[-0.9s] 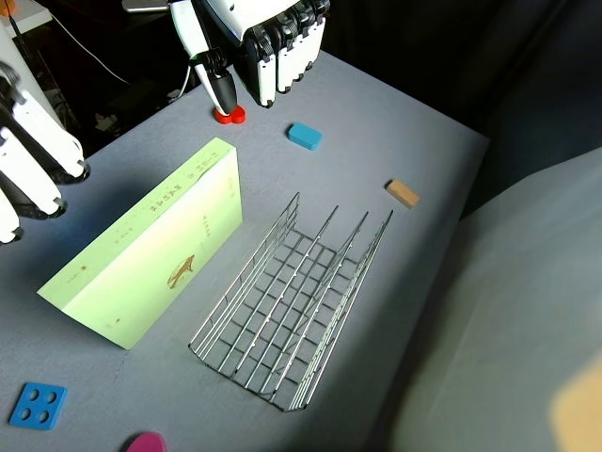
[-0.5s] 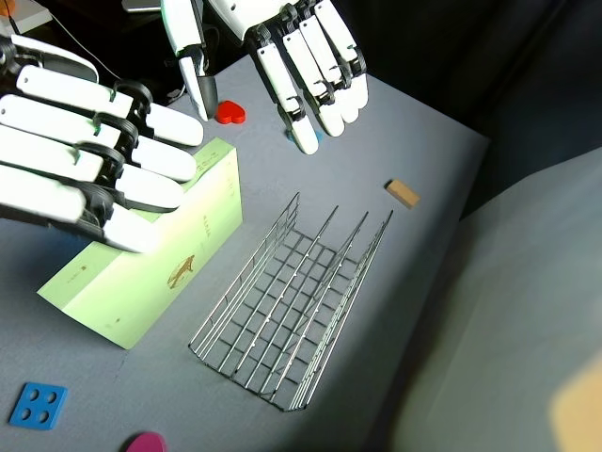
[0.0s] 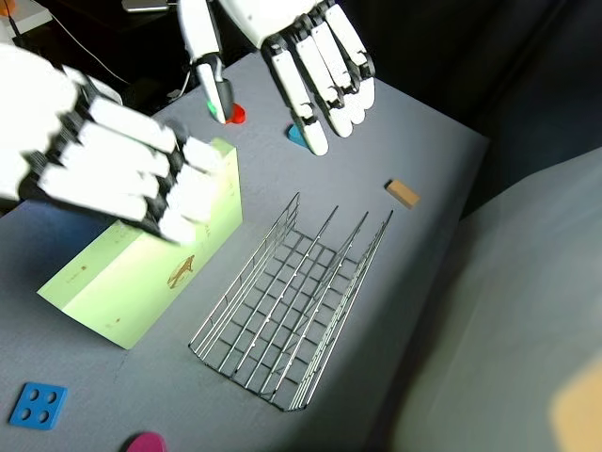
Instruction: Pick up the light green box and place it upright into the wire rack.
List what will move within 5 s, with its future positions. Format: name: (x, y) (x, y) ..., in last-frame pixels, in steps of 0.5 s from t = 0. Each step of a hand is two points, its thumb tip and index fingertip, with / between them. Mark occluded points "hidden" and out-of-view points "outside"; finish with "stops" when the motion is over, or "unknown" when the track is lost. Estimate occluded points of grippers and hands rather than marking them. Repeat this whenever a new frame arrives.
light green box: (153, 247) (153, 247) (153, 247) (153, 247) (152, 246) (143, 241) (145, 234) (169, 230) (204, 226) (241, 222) (255, 239)
left robot hand: (181, 132)/(222, 162) (150, 181)/(235, 210) (143, 197)/(240, 220) (148, 207)/(228, 235) (154, 208)/(206, 233) (145, 202)/(200, 228) (141, 181)/(211, 199) (179, 149)/(263, 157) (214, 155)/(291, 164) (248, 165)/(317, 177) (262, 184)/(325, 198)
right robot hand: (225, 122)/(322, 153) (281, 121)/(370, 145) (291, 118)/(377, 140) (291, 119)/(377, 140) (290, 119)/(377, 140) (288, 118)/(374, 141) (294, 114)/(379, 136) stops

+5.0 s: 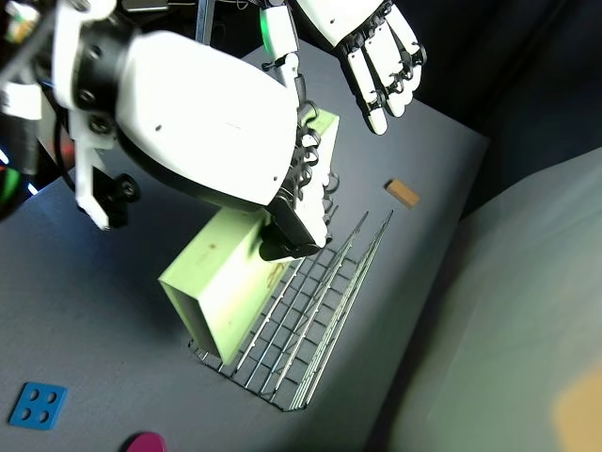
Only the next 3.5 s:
light green box: (254, 236) (260, 258) (263, 266) (263, 272) (261, 273) stops
left robot hand: (262, 181)/(325, 194) (268, 217)/(325, 230) (271, 233)/(324, 249) (269, 240)/(325, 257) (257, 237)/(329, 258) (241, 228)/(330, 258) (155, 215)/(258, 233) (77, 190)/(158, 210)
right robot hand: (297, 112)/(380, 134) (298, 112)/(379, 134) (296, 112)/(376, 134) (294, 113)/(375, 135) (292, 112)/(373, 135) (290, 112)/(372, 135) (277, 110)/(363, 136) (259, 110)/(311, 121)

